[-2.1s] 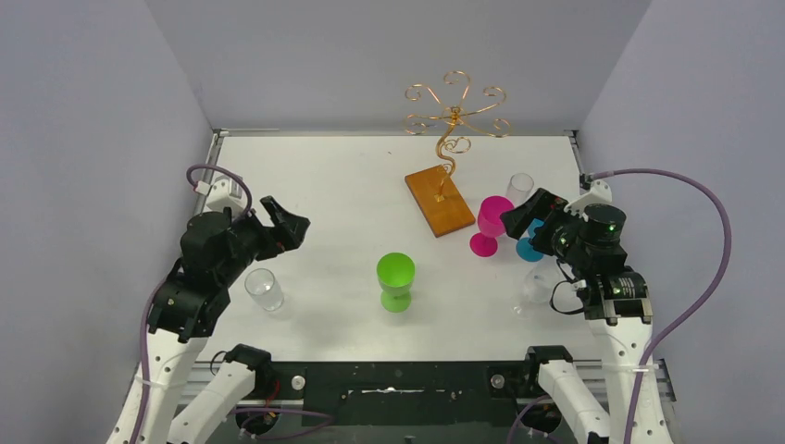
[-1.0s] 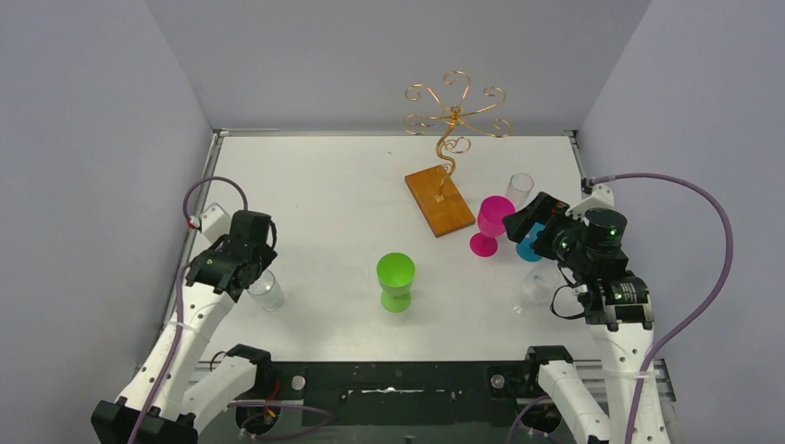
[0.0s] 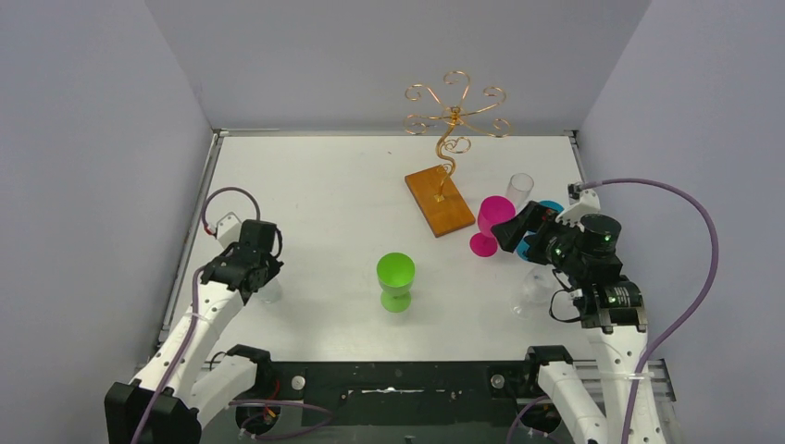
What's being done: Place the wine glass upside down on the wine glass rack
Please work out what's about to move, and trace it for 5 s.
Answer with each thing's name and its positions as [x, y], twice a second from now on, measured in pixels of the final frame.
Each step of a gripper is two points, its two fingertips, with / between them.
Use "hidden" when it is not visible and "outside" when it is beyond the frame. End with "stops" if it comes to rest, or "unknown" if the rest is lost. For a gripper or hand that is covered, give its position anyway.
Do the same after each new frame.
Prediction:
clear short-stemmed wine glass: [265, 288] [283, 259] [315, 232] [337, 241] [345, 248] [347, 250] [348, 248] [364, 225] [386, 199] [391, 196] [397, 194]
robot's left gripper: [268, 269]/[268, 269] [283, 247]/[284, 247] [314, 223]/[314, 223] [332, 235]/[332, 235] [338, 242]/[338, 242] [342, 243]/[342, 243] [345, 231]/[348, 231] [335, 203]/[346, 204] [304, 198]/[329, 200] [307, 227]/[331, 227] [345, 207]/[348, 205]
robot's right gripper: [493, 227]/[523, 236] [469, 227]/[496, 229] [410, 239]/[434, 214] [397, 261]/[398, 240] [381, 273]/[375, 256] [372, 266]/[370, 262] [371, 270]/[370, 268] [374, 254]/[374, 253] [386, 220]/[387, 219] [386, 204]/[387, 204] [380, 211]/[381, 211]

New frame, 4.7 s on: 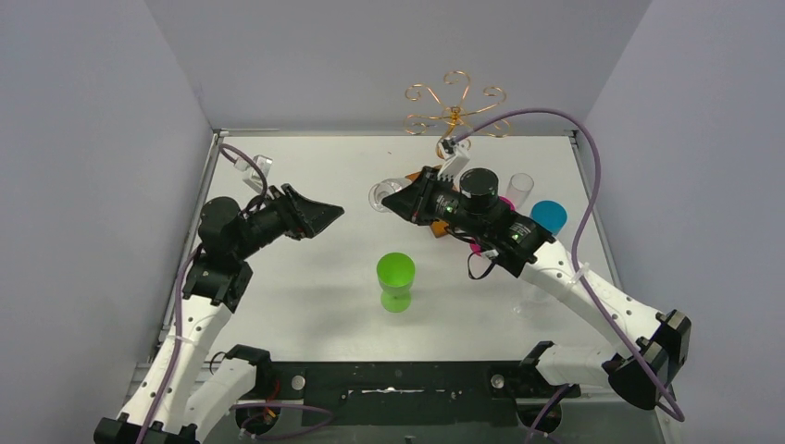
clear short-stemmed wine glass: [390, 195] [401, 193] [423, 180] [458, 169] [467, 163] [471, 158] [469, 153] [465, 149] [458, 148] [452, 148] [448, 149]
robot's left gripper: [330, 208]/[341, 208] [345, 209]/[350, 208] [315, 224]/[338, 226] [308, 229]/[333, 231] stops
robot's right gripper: [384, 202]/[385, 202] [399, 196]/[400, 196] [425, 178]/[425, 179] [466, 153]/[466, 154] [474, 149]/[474, 150] [472, 143]/[472, 145] [469, 138]/[469, 139] [465, 132]/[466, 134] [459, 131]/[459, 132] [453, 131]/[454, 132] [449, 133]/[450, 134]

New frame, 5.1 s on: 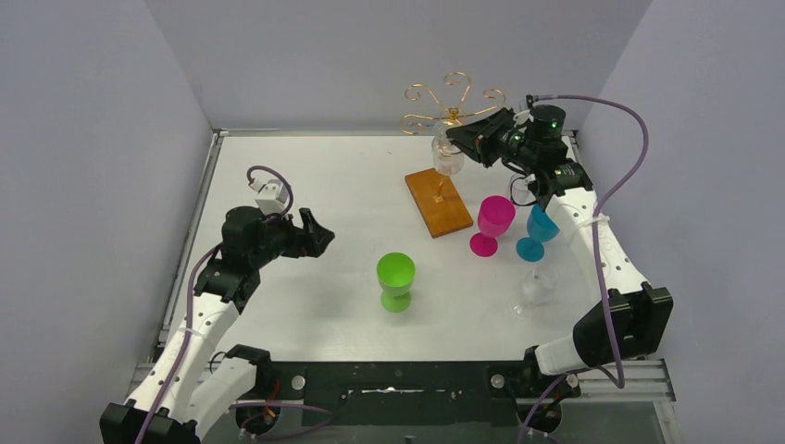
clear short-stemmed wine glass: [448, 150] [443, 151] [445, 152] [444, 153] [442, 155] [443, 158] [449, 161] stops
robot's right gripper: [447, 133]/[447, 135] [441, 136]/[441, 137] [442, 136]/[443, 137] [443, 139]/[443, 140] [441, 140]/[442, 141] [444, 144]/[444, 145] [452, 147]/[452, 148] [457, 148]/[457, 149] [459, 148]/[460, 151] [461, 144]/[466, 158] [474, 169]/[492, 188]

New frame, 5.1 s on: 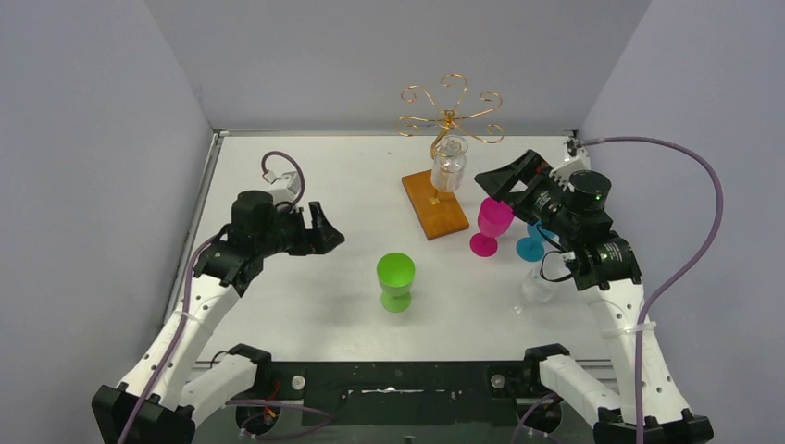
green wine glass: [395, 281] [395, 281] [395, 281] [393, 282] [392, 276] [384, 272] [382, 272] [381, 272] [383, 267] [385, 257] [392, 246]
robot's left gripper: [319, 238]/[342, 238] [362, 258]/[376, 260] [371, 260]/[383, 263] [375, 262]/[380, 264] [372, 260]/[372, 260] [351, 251]/[351, 251] [355, 247]/[355, 247] [355, 252]/[355, 252] [345, 243]/[355, 244] [338, 234]/[352, 239] [357, 254]/[365, 261]
robot's right gripper: [478, 177]/[500, 193] [492, 202]/[523, 211] [480, 217]/[507, 222] [477, 220]/[502, 224] [470, 225]/[494, 223] [443, 256]/[460, 231] [423, 299]/[422, 267] [420, 301]/[417, 285] [408, 310]/[408, 310] [393, 298]/[393, 298] [383, 261]/[383, 261]

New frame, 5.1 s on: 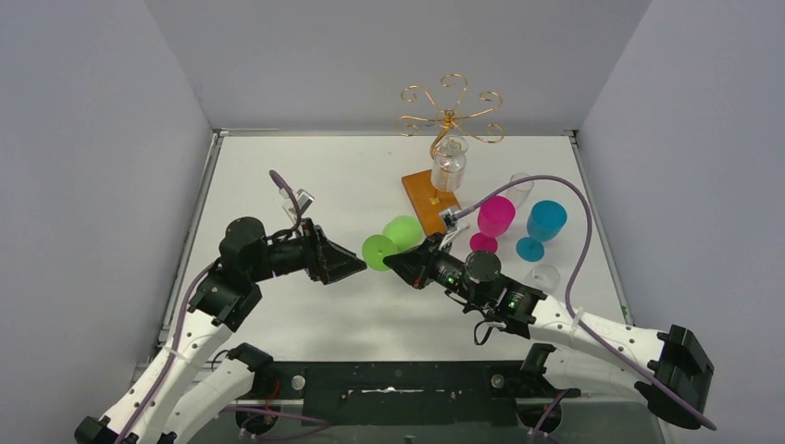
green wine glass: [394, 243] [388, 243] [386, 242] [381, 247] [384, 237] [400, 191] [413, 152] [415, 144] [415, 142] [415, 134] [413, 125]
robot's left gripper: [357, 257]/[365, 263] [359, 250]/[367, 253] [361, 245]/[368, 246] [367, 245]/[367, 245] [372, 240]/[372, 240] [391, 179]/[391, 179] [403, 135]/[403, 135] [405, 127]/[405, 127] [407, 127]/[407, 127] [409, 121]/[409, 121] [405, 110]/[405, 110]
robot's right gripper: [385, 260]/[385, 260] [380, 256]/[380, 256] [384, 255]/[384, 255] [381, 258]/[381, 258] [384, 263]/[399, 258] [413, 253]/[435, 245] [431, 253]/[454, 246] stops

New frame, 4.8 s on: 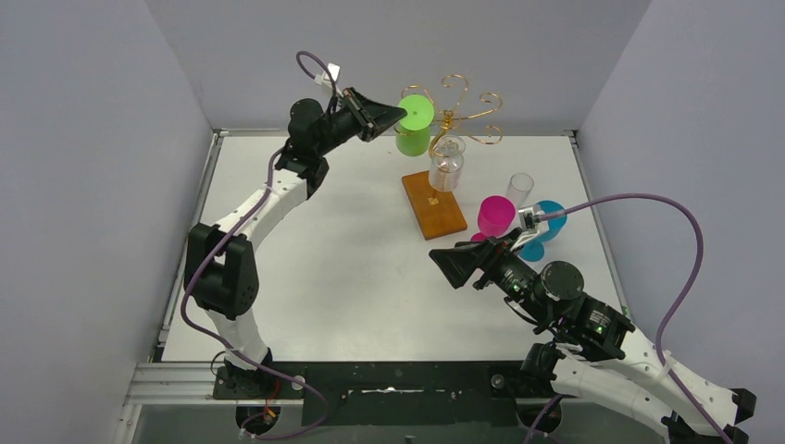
green wine glass: [415, 125] [409, 125] [400, 125] [401, 137] [401, 151] [402, 153] [401, 158] [405, 156] stops
robot's left gripper: [405, 110]/[405, 110] [399, 110]/[399, 110] [390, 112]/[390, 112] [391, 122]/[391, 122] [393, 130]/[393, 129] [397, 141]/[398, 137] [393, 154]/[397, 149] [365, 186]/[375, 185] [335, 233]/[355, 237] stops
robot's right gripper: [429, 252]/[452, 245] [429, 252]/[452, 245] [428, 252]/[451, 245] [428, 252]/[452, 246] [435, 247]/[460, 245] [441, 247]/[469, 247] [460, 246]/[491, 252] [471, 243]/[505, 256] [500, 256]/[519, 266] [538, 253]/[551, 262] [528, 264]/[534, 268]

